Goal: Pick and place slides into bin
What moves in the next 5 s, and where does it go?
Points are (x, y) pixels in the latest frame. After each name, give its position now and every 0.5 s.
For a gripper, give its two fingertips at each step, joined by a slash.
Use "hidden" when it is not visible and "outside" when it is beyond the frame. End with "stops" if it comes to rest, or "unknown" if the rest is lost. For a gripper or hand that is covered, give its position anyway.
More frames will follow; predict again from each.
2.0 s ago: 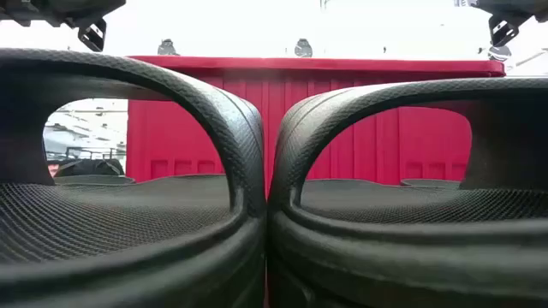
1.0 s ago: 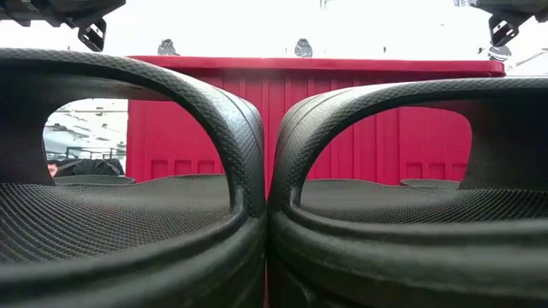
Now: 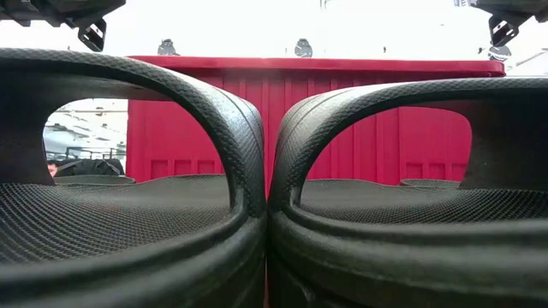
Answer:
robot's right gripper: (472, 11)/(472, 11) (471, 12)/(471, 12) (468, 3)/(468, 3) outside outside outside outside outside outside outside outside

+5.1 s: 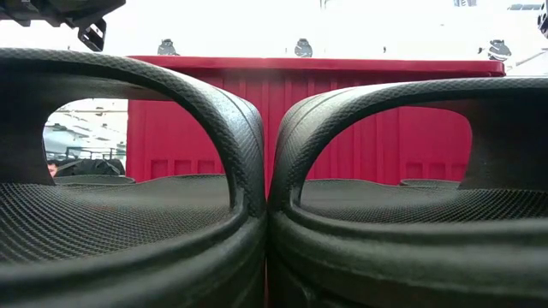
black slide sandal: hidden hidden (524, 2) hidden (372, 50) hidden hidden hidden hidden hidden hidden
robot's right gripper: outside outside outside outside (383, 24)/(382, 24) (373, 100)/(373, 100) (376, 146)/(376, 146) (379, 165)/(379, 165) (381, 166)/(380, 168) (381, 160)/(377, 165) (353, 51)/(352, 54)

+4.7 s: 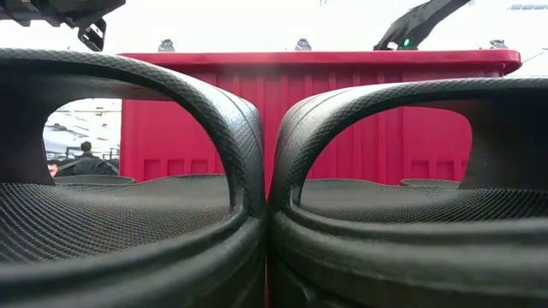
robot's right gripper: (370, 141)/(368, 143) outside outside outside outside outside outside outside outside outside outside

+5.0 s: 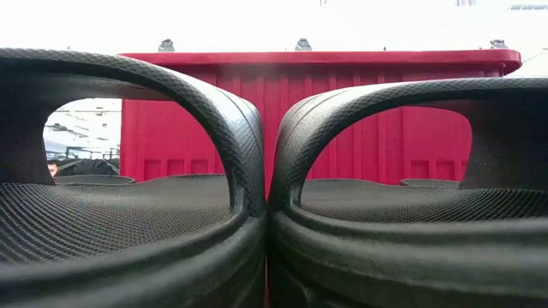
black slide sandal: hidden hidden hidden hidden hidden (540, 3) hidden hidden (377, 2) (364, 52) hidden
robot's right gripper: outside outside outside outside outside outside outside outside outside (349, 81)/(349, 81) (341, 127)/(341, 127)

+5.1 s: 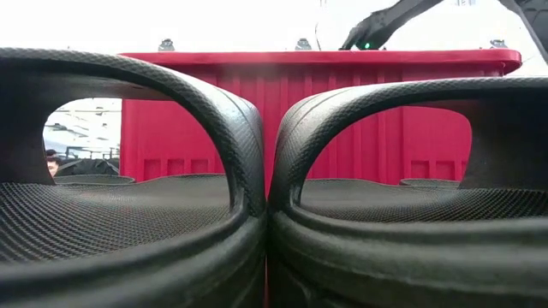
robot's right gripper: (339, 136)/(339, 136) (346, 160)/(346, 160) (347, 164)/(345, 167) (343, 149)/(341, 158) (328, 65)/(327, 66) outside outside outside outside outside outside

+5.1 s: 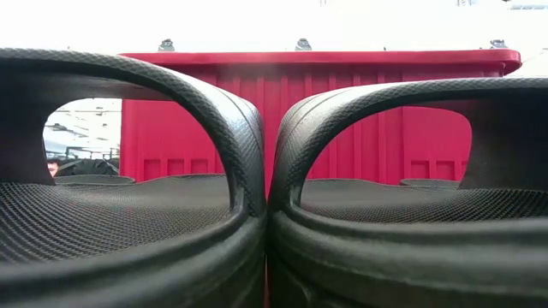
black slide sandal: (492, 198) (492, 198) (492, 198) (497, 159) (505, 94) (481, 56) (449, 25) (398, 12) (346, 38) (337, 67) hidden
robot's right gripper: outside outside/(541, 36) outside outside outside outside outside (402, 3)/(402, 3) (341, 68)/(341, 68) (298, 75)/(298, 75) (295, 125)/(294, 125)

